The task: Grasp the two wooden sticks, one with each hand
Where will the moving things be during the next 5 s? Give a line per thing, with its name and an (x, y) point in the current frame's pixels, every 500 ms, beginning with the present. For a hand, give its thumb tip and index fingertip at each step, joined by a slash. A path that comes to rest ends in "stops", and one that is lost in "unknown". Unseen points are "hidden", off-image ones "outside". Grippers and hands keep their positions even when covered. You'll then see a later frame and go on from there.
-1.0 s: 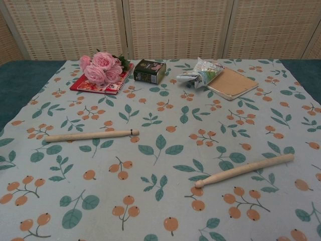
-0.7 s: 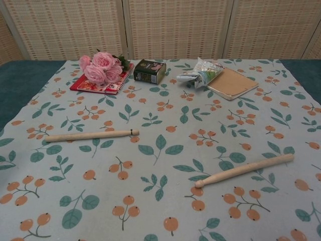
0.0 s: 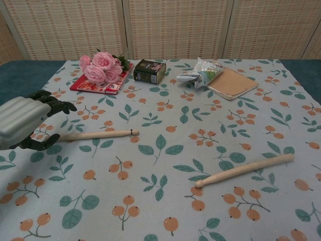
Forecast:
wooden drumstick with black band: (92, 136) (92, 136) (90, 136) (84, 130) (72, 118) (67, 115) (66, 115) (61, 107) (68, 95) (110, 92) (129, 112)
plain wooden drumstick: (245, 169) (245, 169) (245, 169) (245, 169) (245, 169) (244, 169) (244, 170) (244, 158) (233, 132) (192, 114) (176, 111)
left robot hand: (59, 136)/(76, 110) (67, 141)/(80, 126) (69, 141)/(75, 134) (62, 137)/(68, 128) (48, 127)/(55, 117) (42, 125)/(50, 115) (42, 125)/(49, 115) (38, 118)/(45, 108) (47, 113)/(52, 101) (84, 116)/(90, 104) (100, 136)/(106, 123)
right robot hand: outside outside outside outside (282, 169)/(257, 146) (274, 171)/(260, 157) (270, 170)/(262, 161) (269, 160)/(262, 152) (259, 140)/(253, 129) (220, 128)/(216, 116) (205, 127)/(201, 115)

